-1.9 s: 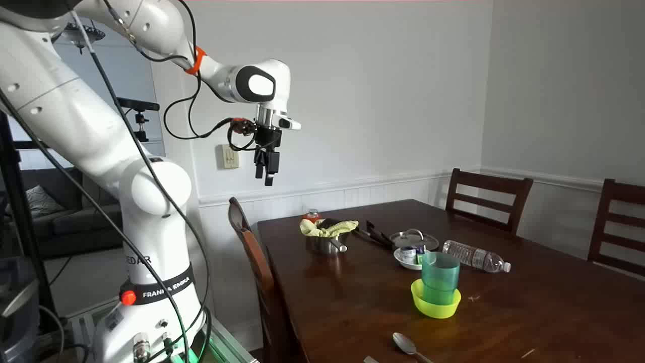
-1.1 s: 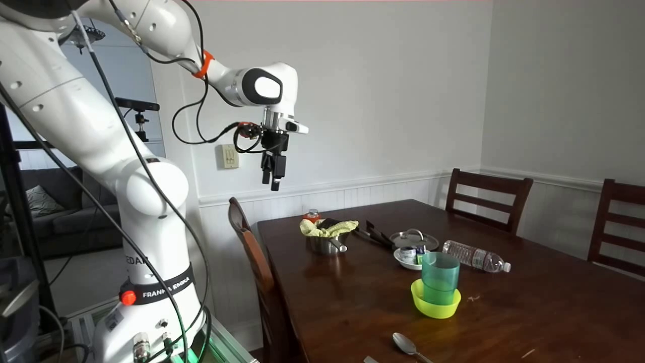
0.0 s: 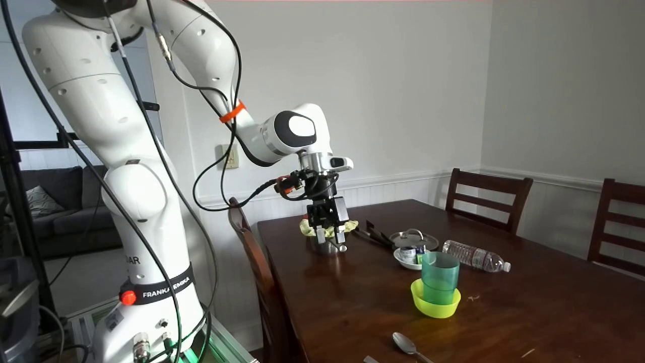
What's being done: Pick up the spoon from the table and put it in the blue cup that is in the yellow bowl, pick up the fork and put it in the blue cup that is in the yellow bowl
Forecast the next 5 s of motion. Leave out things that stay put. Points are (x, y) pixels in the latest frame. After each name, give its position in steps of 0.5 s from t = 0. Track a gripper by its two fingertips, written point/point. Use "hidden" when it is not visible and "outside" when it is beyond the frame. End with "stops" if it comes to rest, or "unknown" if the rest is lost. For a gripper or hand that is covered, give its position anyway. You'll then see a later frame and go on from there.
gripper: (341, 242)/(324, 242) (341, 244)/(323, 245) (350, 259)/(331, 264) (370, 285)/(348, 284) (375, 292)/(352, 290) (377, 312)/(354, 310) (390, 321)/(367, 322) (401, 329)/(377, 333) (408, 331)/(384, 337) (412, 335)/(391, 341) (412, 343)/(401, 345)

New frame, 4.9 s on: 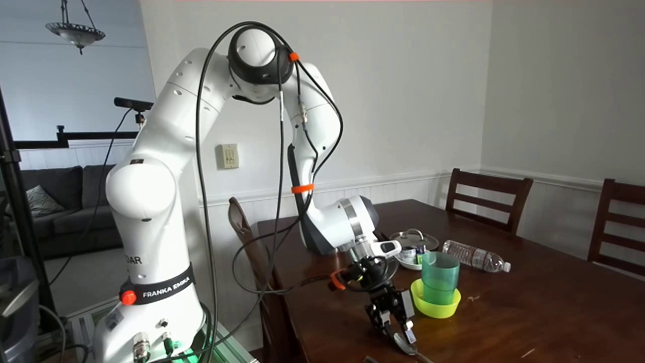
metal spoon: (413, 350) (422, 353) (431, 351) (436, 354) stops
gripper: (413, 340)/(399, 344) (412, 347)/(409, 348) (420, 340)/(417, 340) (423, 310)/(421, 311) (428, 314)/(419, 315) (435, 322)/(418, 320) (448, 348)/(432, 328) outside/(453, 338) outside/(469, 350) outside outside

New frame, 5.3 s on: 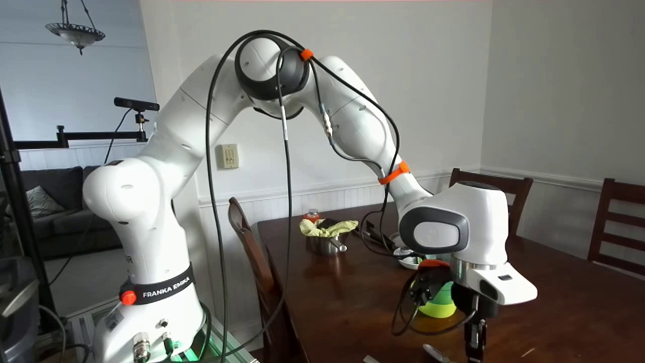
metal spoon: (438, 354) (438, 355) (438, 355) (438, 355) (442, 356) (459, 347) (489, 314) (488, 272) (483, 265) (473, 259) (462, 254)
gripper: outside (478, 350)/(478, 347) outside/(472, 353) outside/(466, 361) outside outside/(478, 361) (490, 318)/(489, 316) (484, 274)/(483, 272) (487, 257)/(486, 255) (469, 236)/(468, 235) (462, 245)/(461, 244)

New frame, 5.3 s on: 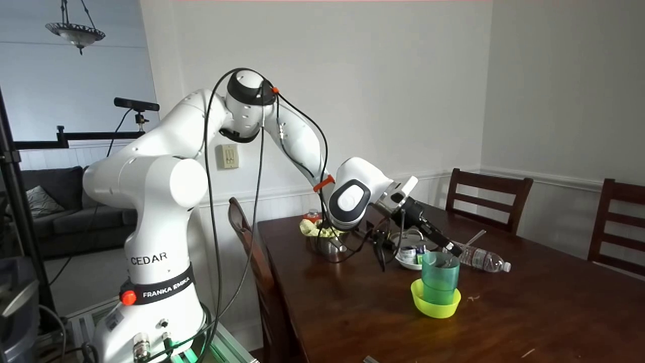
metal spoon: (457, 251) (446, 267) (440, 276) stops
metal fork: (371, 360) (371, 360) (371, 360) (371, 360) (371, 360) (371, 360) (371, 360) (371, 360) (373, 360) (396, 358) (402, 356)
gripper: (459, 252)/(458, 251) (456, 255)/(452, 251) (458, 246)/(451, 240) (457, 258)/(453, 251) (424, 294)/(429, 282) (416, 332)/(424, 311) outside/(420, 340) outside/(414, 357) outside outside (438, 346)/(438, 345)

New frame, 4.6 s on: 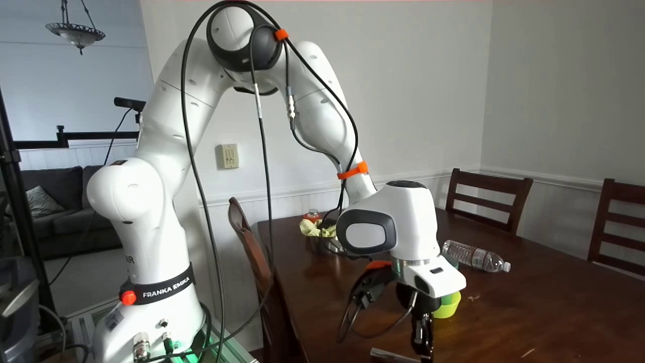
metal fork: (401, 358) (403, 356) (404, 354) (404, 354) (413, 345) (433, 323) (454, 300) (463, 271) (456, 233) (455, 224) (459, 235)
gripper: outside (440, 343)/(440, 343) (434, 355)/(431, 340) outside/(424, 349) outside outside (460, 328)/(460, 327) (482, 258)/(481, 257) (470, 209)/(469, 209) (465, 215)/(465, 215) (463, 227)/(463, 227)

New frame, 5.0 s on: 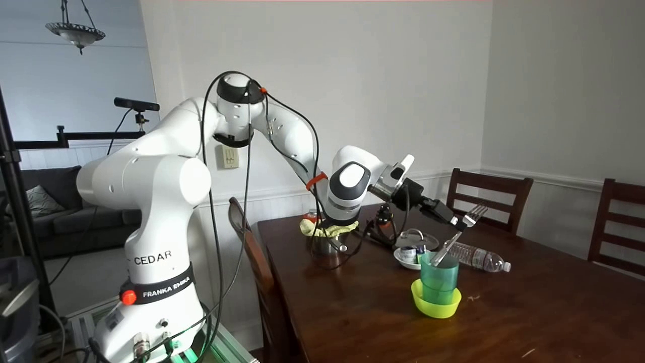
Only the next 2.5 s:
metal fork: (459, 235) (460, 244) (448, 265) (443, 271) stops
gripper: (463, 227)/(463, 227) (464, 239)/(464, 239) (466, 244)/(460, 244) (465, 233)/(452, 233) (470, 223)/(456, 222) (463, 223)/(451, 219)

